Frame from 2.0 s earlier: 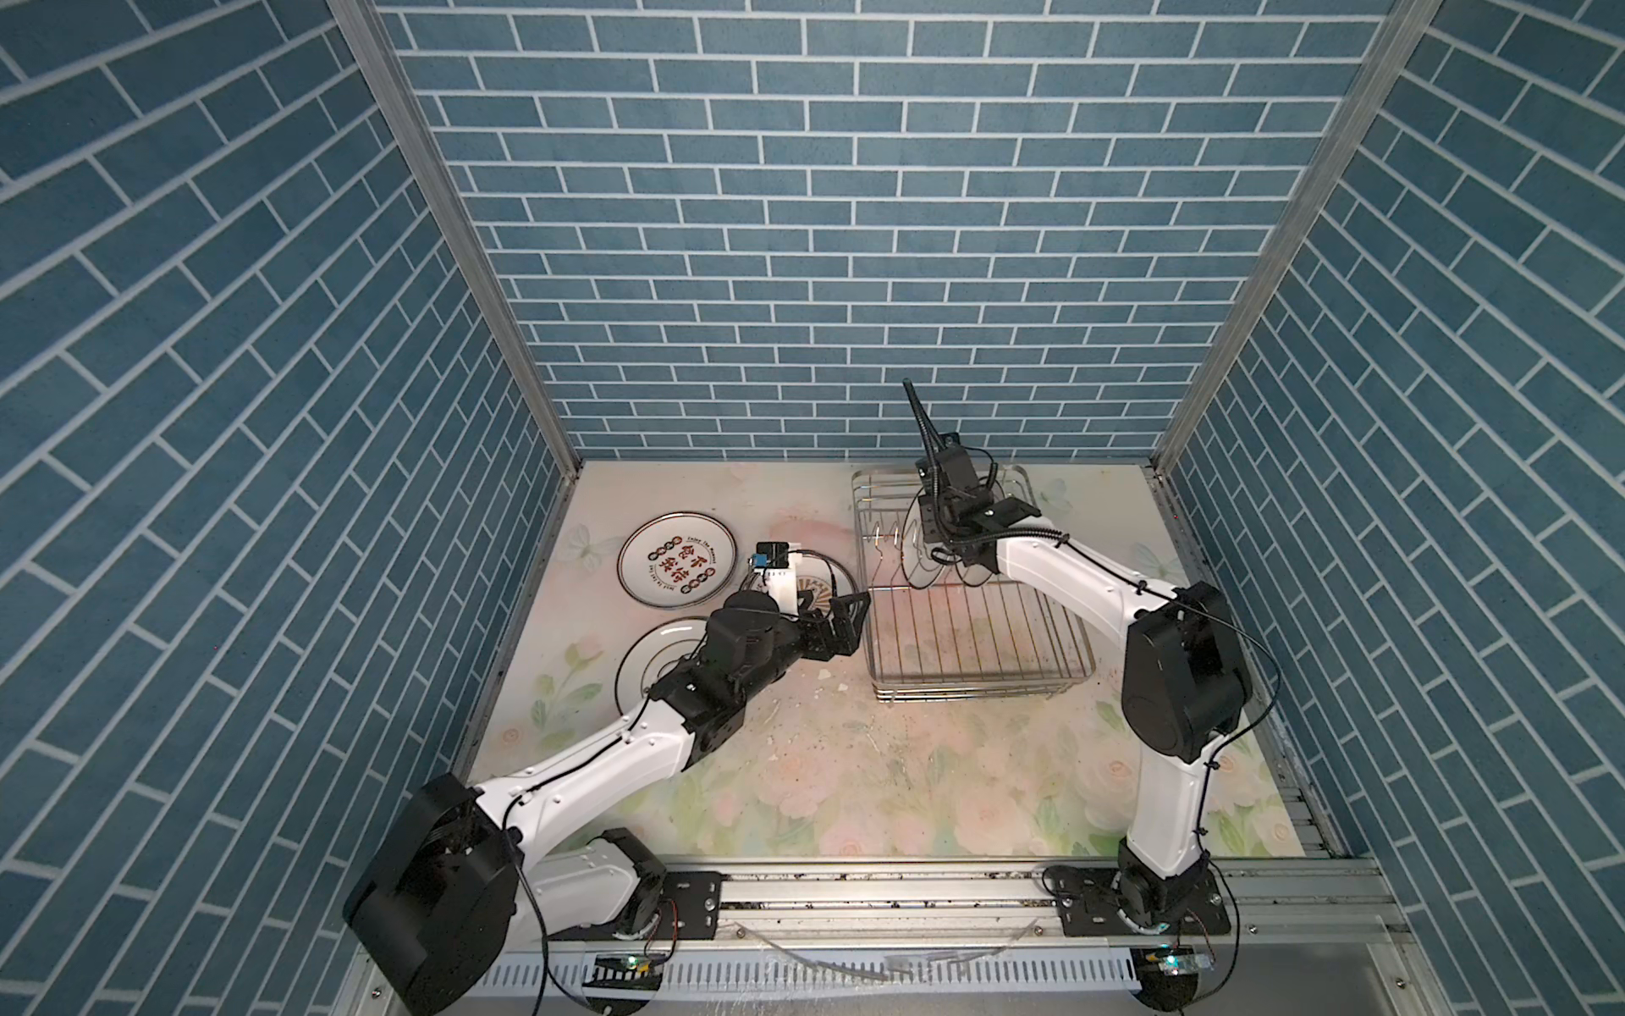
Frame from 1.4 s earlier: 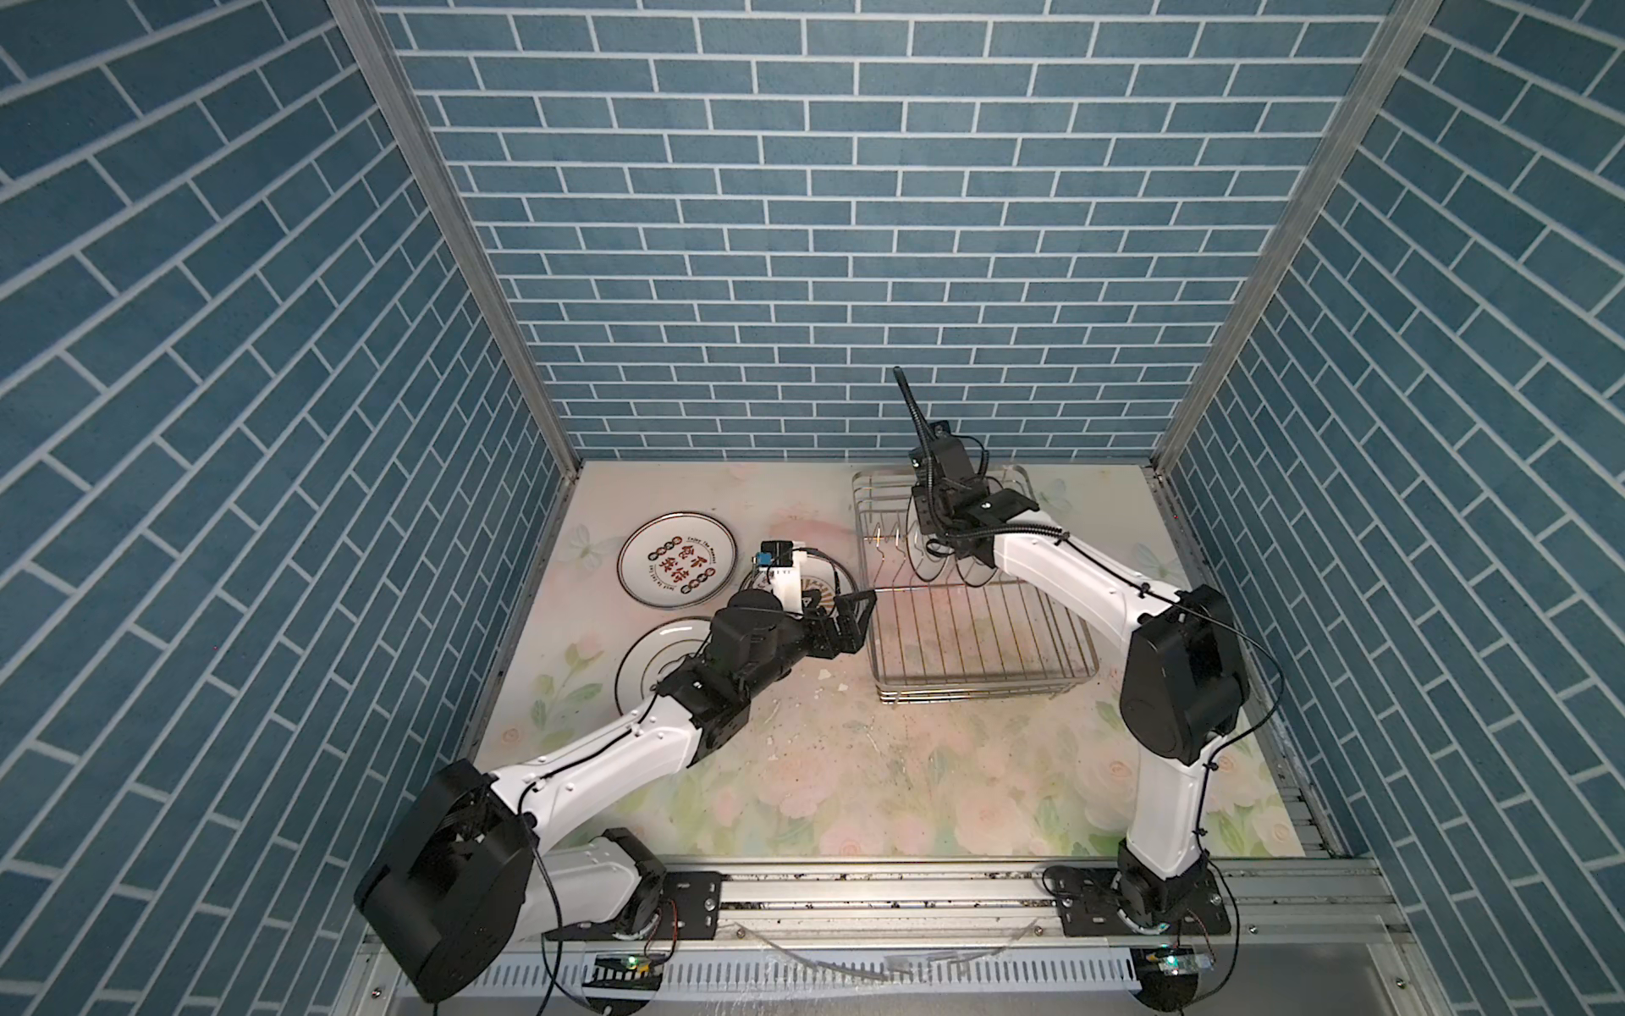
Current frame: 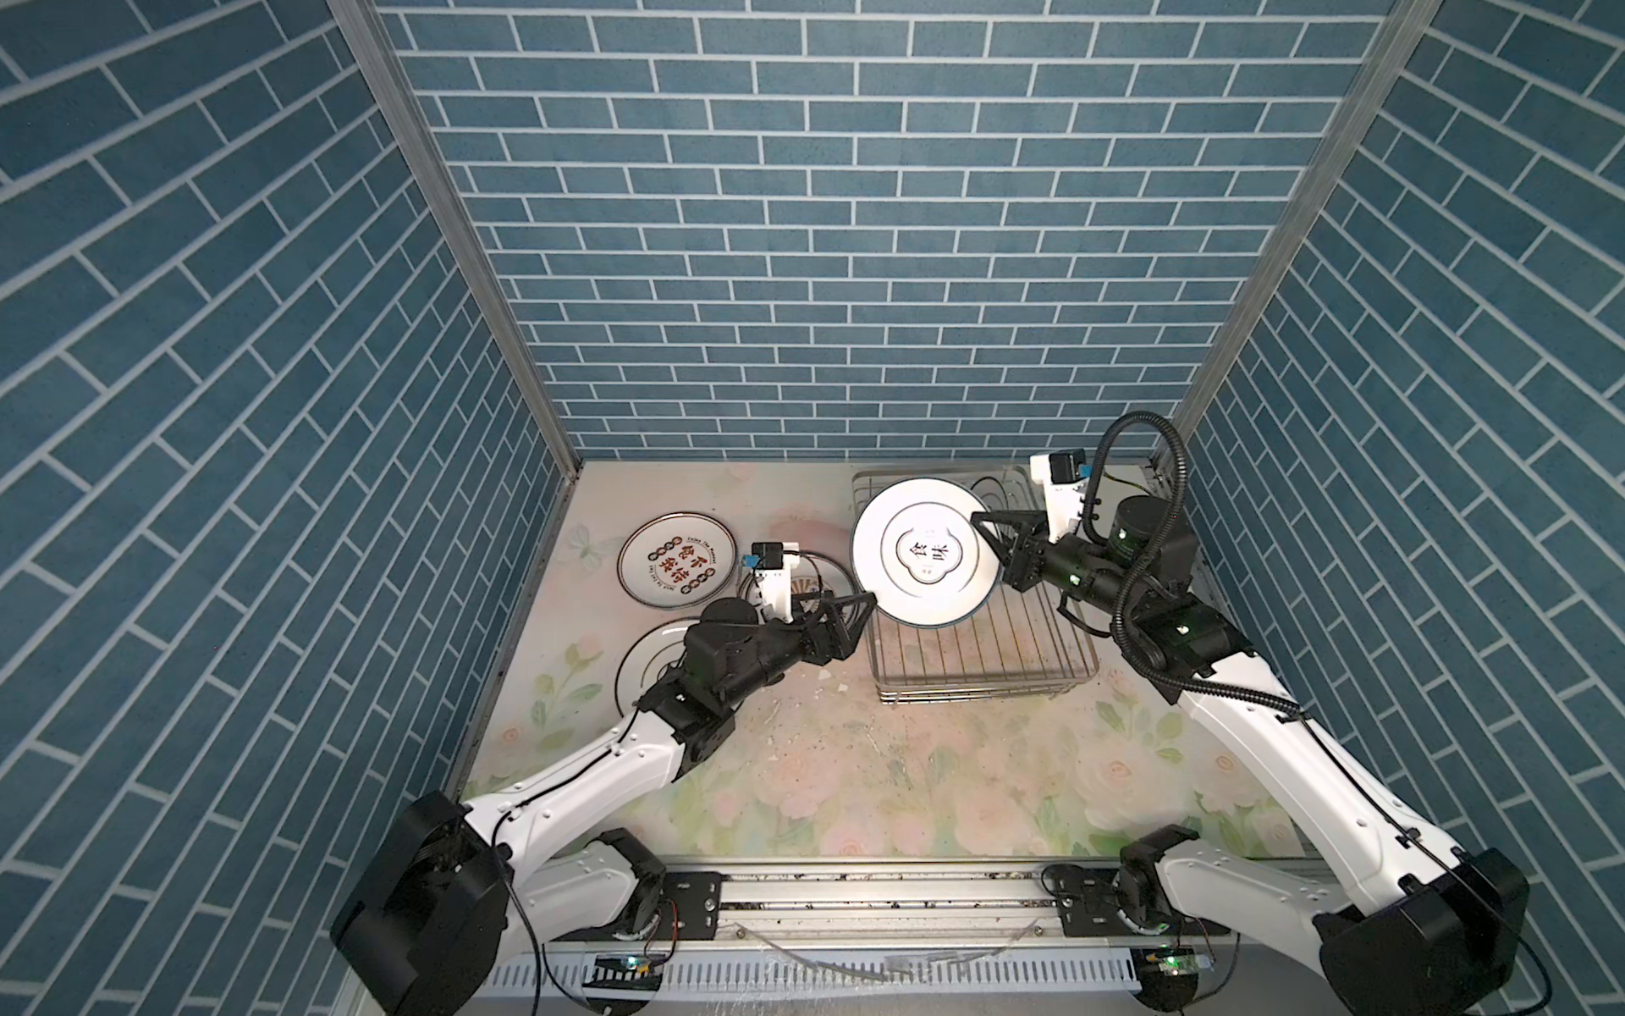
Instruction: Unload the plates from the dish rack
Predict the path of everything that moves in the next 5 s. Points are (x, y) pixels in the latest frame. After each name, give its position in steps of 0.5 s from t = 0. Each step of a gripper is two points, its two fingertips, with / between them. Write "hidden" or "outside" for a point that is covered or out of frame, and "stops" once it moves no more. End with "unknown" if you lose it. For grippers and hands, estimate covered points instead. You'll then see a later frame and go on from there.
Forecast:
white plate with dark rim and central emblem: (924, 551) (924, 558) (924, 565) (919, 573) (888, 573) (840, 568) (757, 602) (683, 641) (682, 659) (682, 673) (686, 673)
robot's left gripper: (835, 594)/(875, 599) (855, 589)/(869, 589) (869, 582)/(873, 582) (865, 585)/(868, 585) (854, 597)/(857, 596) (808, 590)/(812, 590) (715, 629)/(718, 627) (657, 693)/(659, 689) (655, 710)/(656, 706) (665, 715)/(666, 710) (666, 719)/(669, 706)
robot's right gripper: (976, 515)/(979, 514) (964, 535)/(967, 534) (969, 530)/(972, 529) (953, 538)/(966, 533) (938, 543)/(973, 525) (898, 580)/(939, 543) (835, 579)/(873, 531) (782, 601)/(813, 551) (749, 622)/(779, 574) (730, 642)/(759, 592) (730, 650)/(757, 601)

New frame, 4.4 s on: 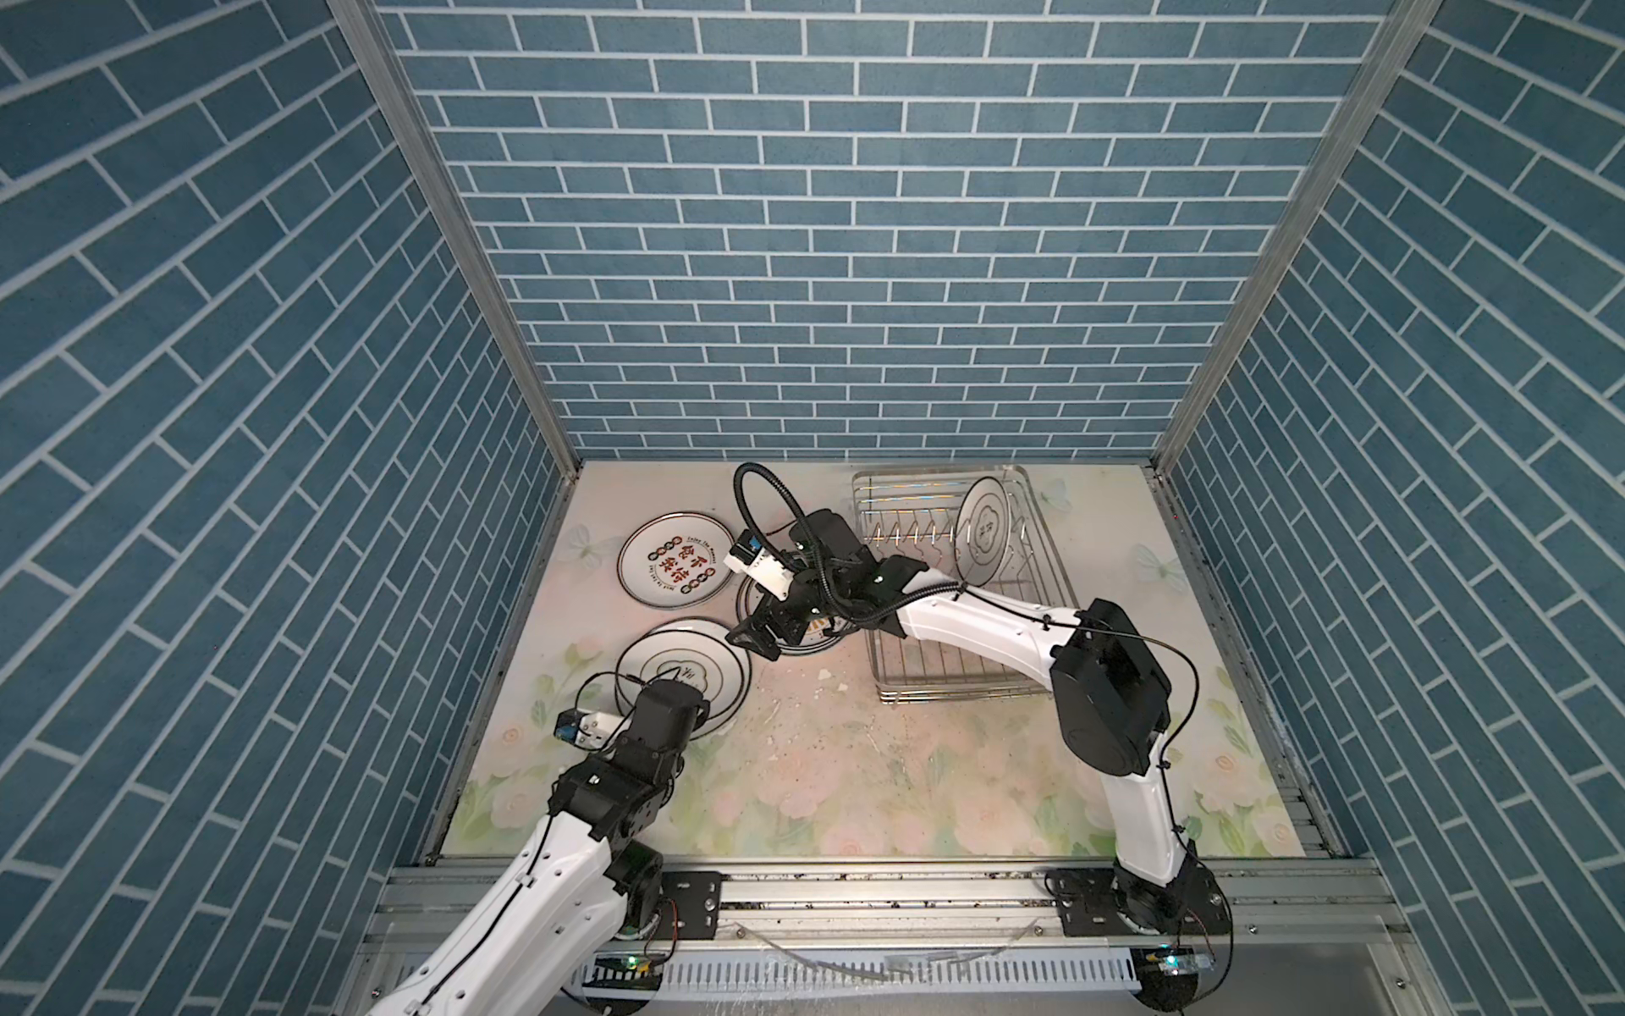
robot's left gripper: (662, 717)/(663, 713) (667, 716)/(669, 703) (670, 727)/(674, 712) (666, 729)/(673, 704) (649, 724)/(661, 691) (669, 653)/(707, 607) (815, 587)/(864, 588) (852, 589)/(898, 604) (876, 598)/(915, 620) stops
robot's right gripper: (728, 639)/(757, 589) (729, 646)/(757, 595) (732, 657)/(758, 608) (732, 655)/(758, 607) (750, 640)/(780, 592) (878, 510)/(938, 489) (995, 498)/(1049, 498) (1004, 507)/(1022, 507) stops

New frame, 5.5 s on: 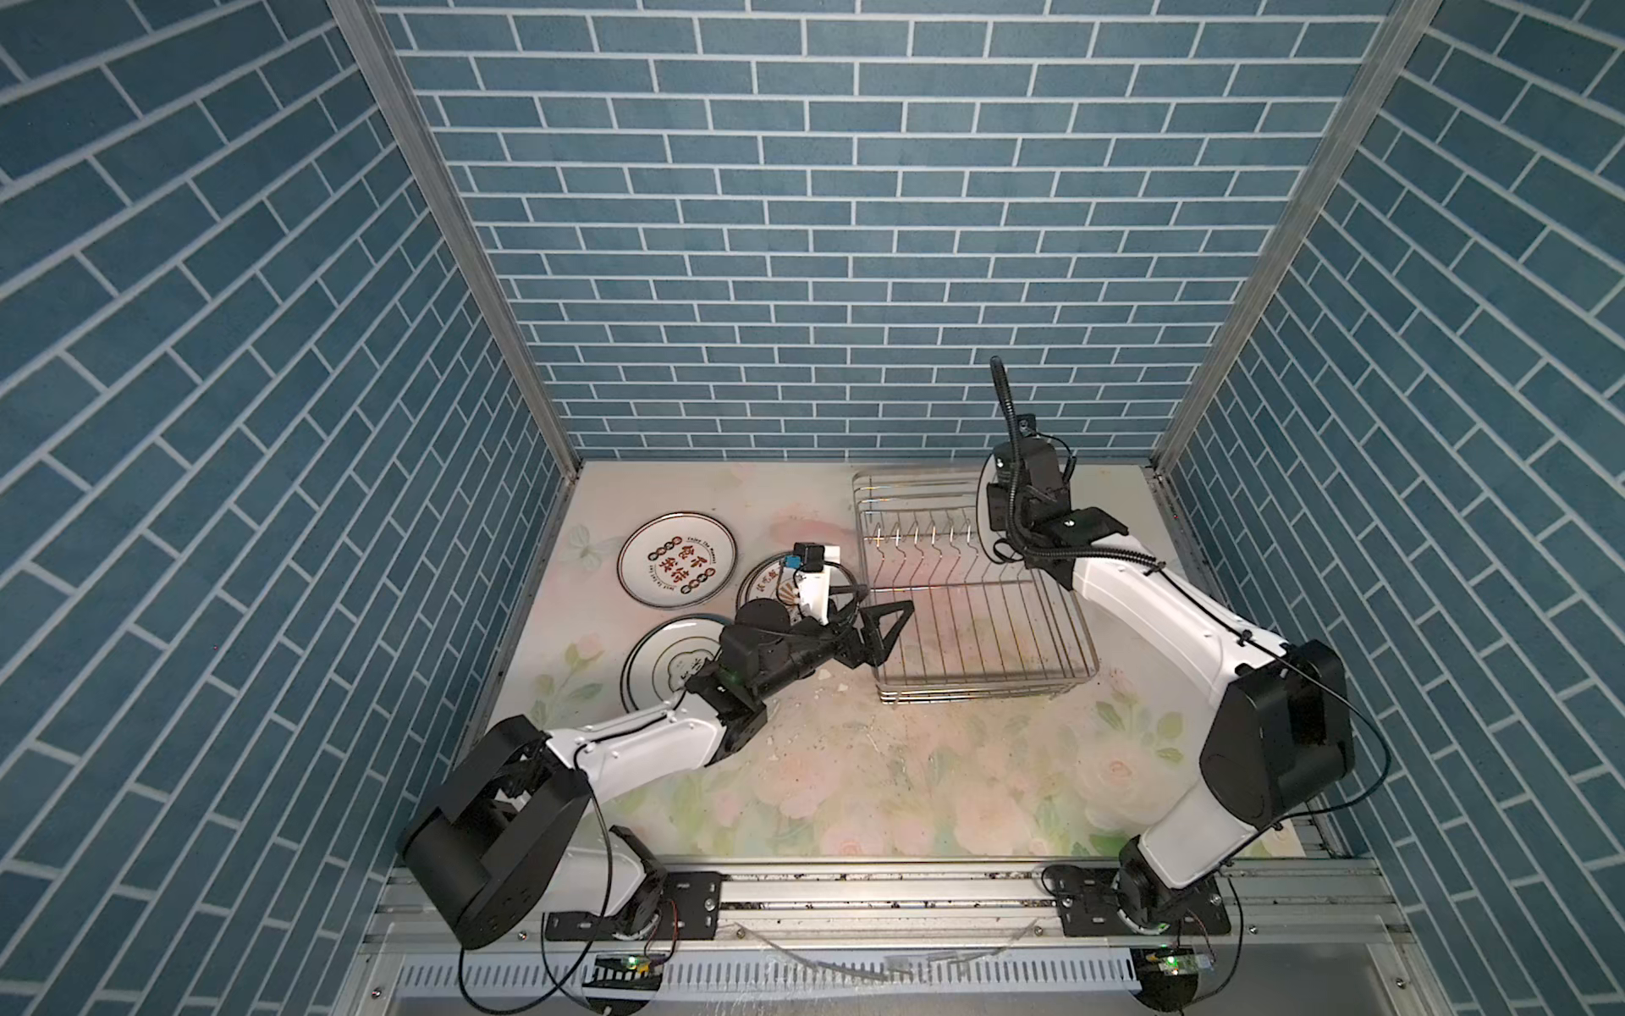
white plate with dark rim and central emblem: (1000, 503) (999, 507) (990, 511) (976, 512) (949, 537) (947, 541) (947, 544) (950, 546) (947, 550) (910, 547) (838, 557)
robot's left gripper: (869, 589)/(912, 607) (855, 587)/(899, 606) (859, 588)/(898, 611) (870, 586)/(905, 613) (884, 574)/(907, 589) (896, 570)/(904, 574) (901, 568)/(903, 569) (903, 569)/(906, 570) (902, 573)/(905, 573) (874, 574)/(877, 574) (811, 591)/(814, 589)
robot's right gripper: (1023, 484)/(1028, 483) (1035, 484)/(1041, 484) (1039, 496)/(1045, 495) (1030, 494)/(1034, 493) (1005, 518)/(1007, 516) (1004, 520)/(1006, 518) (999, 526)/(1002, 524) (996, 531)/(1003, 525) (986, 542)/(1019, 514) (980, 561)/(1015, 524) (886, 613)/(922, 558)

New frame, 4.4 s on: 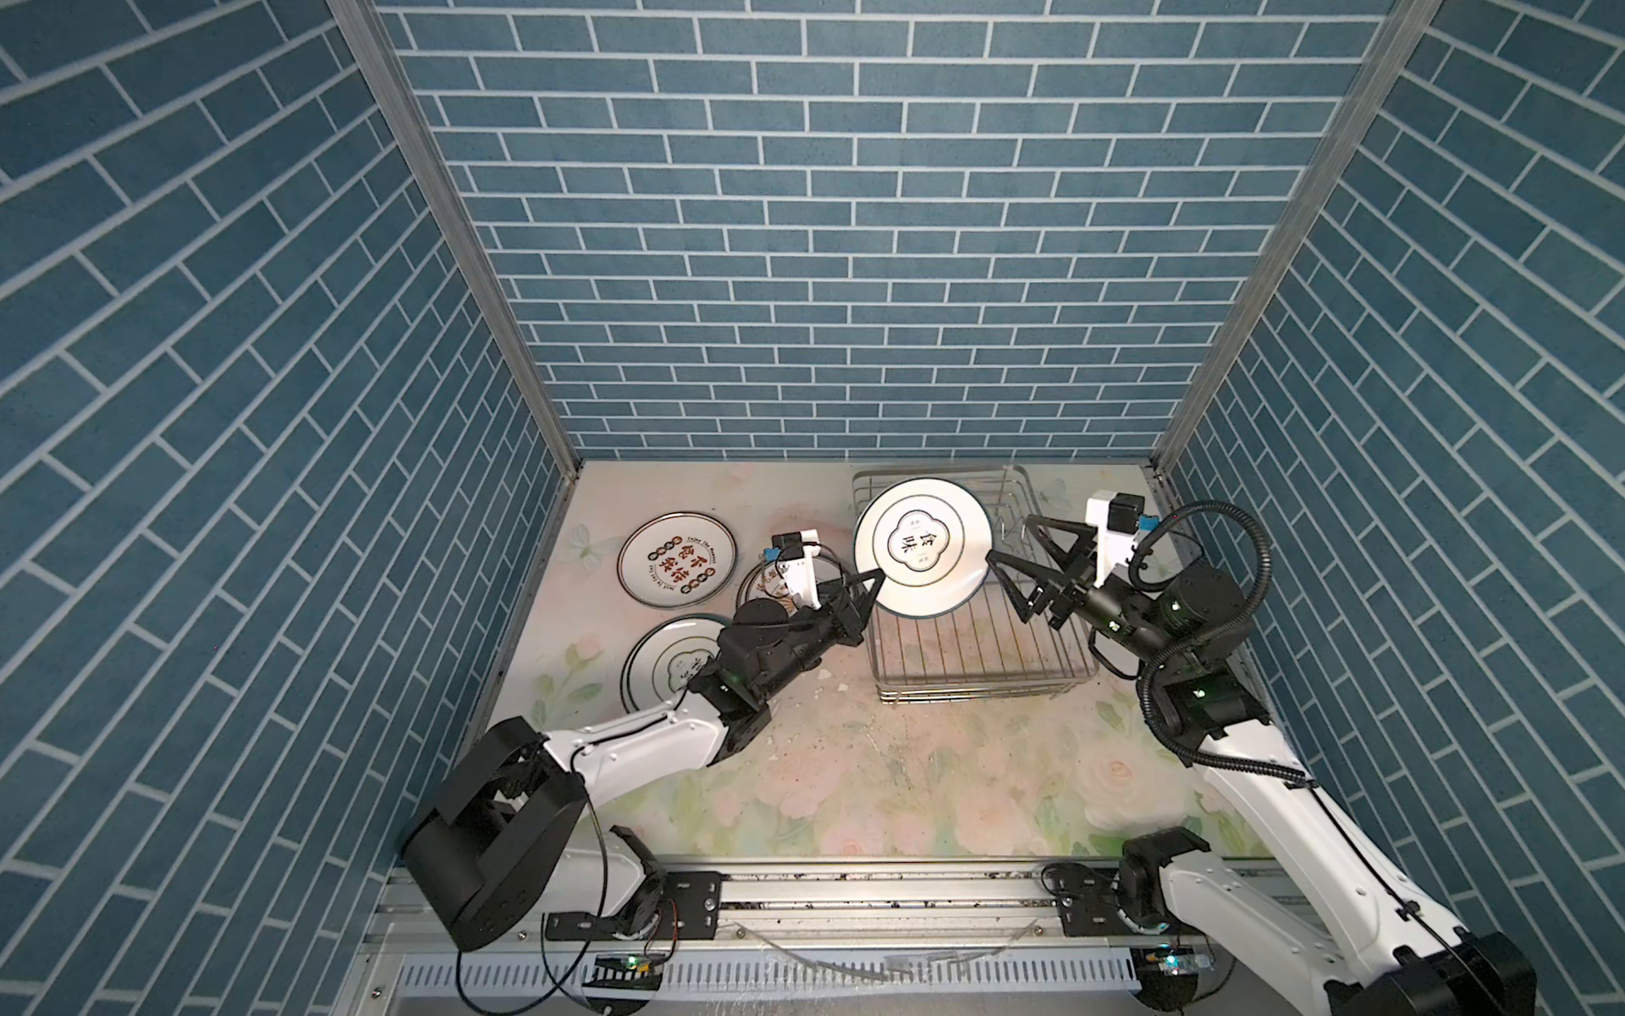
white plate with dark rim and central emblem: (922, 546) (861, 551) (749, 582) (695, 629) (675, 652) (680, 660) (684, 668) stops
robot's left gripper: (881, 574)/(884, 574) (826, 586)/(829, 585) (730, 624)/(732, 621) (668, 671)/(669, 666) (674, 698)/(675, 694) (677, 702)/(678, 697) (681, 723)/(682, 712) (678, 727)/(680, 706) (674, 727)/(679, 699) (664, 731)/(676, 693) (652, 721)/(668, 676)
robot's right gripper: (990, 553)/(1026, 520) (899, 599)/(935, 548) (844, 622)/(878, 566) (811, 629)/(845, 577) (789, 632)/(825, 583) (790, 629)/(827, 581) (787, 631)/(824, 583) (765, 654)/(795, 603) stops

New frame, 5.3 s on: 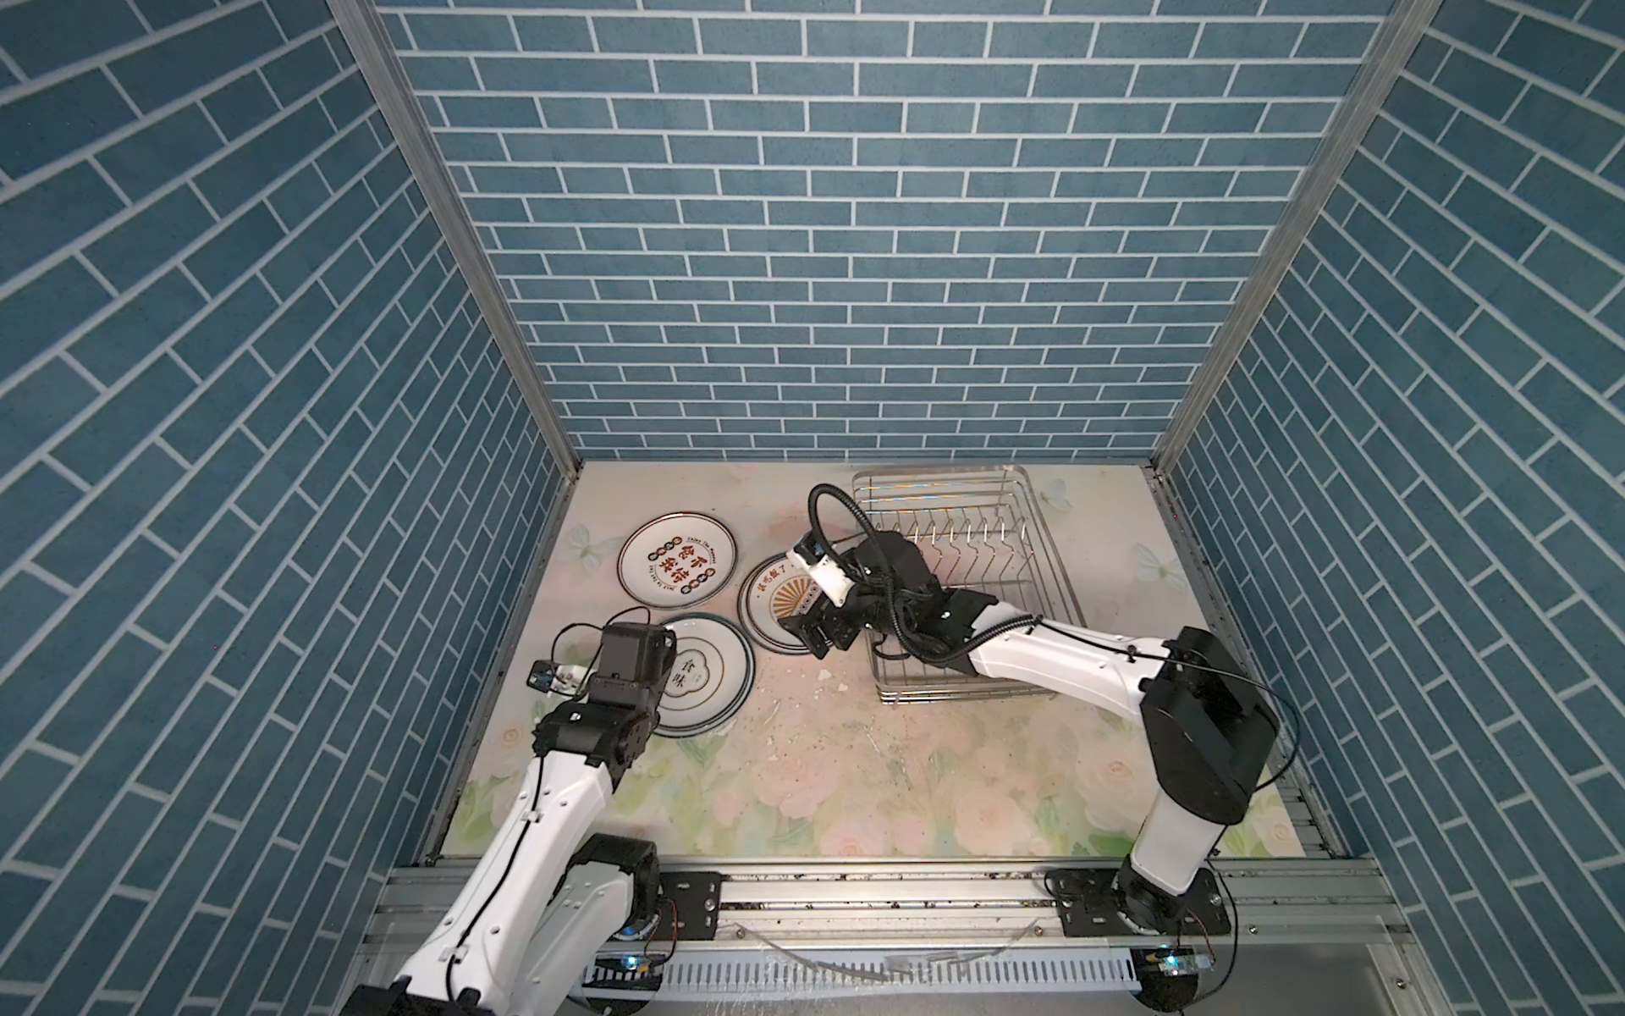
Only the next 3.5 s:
robot's left gripper: (622, 719)/(648, 652) (575, 643)/(627, 591) (561, 613)/(632, 582) (566, 628)/(636, 602) (590, 629)/(656, 609) (609, 613)/(674, 602) (621, 603)/(685, 597) (621, 603)/(685, 597)
robot's right gripper: (783, 620)/(821, 570) (973, 467)/(1041, 461) (1172, 526)/(1244, 553) (1155, 593)/(1220, 616) (1136, 603)/(1196, 625) (1101, 600)/(1162, 614) stops

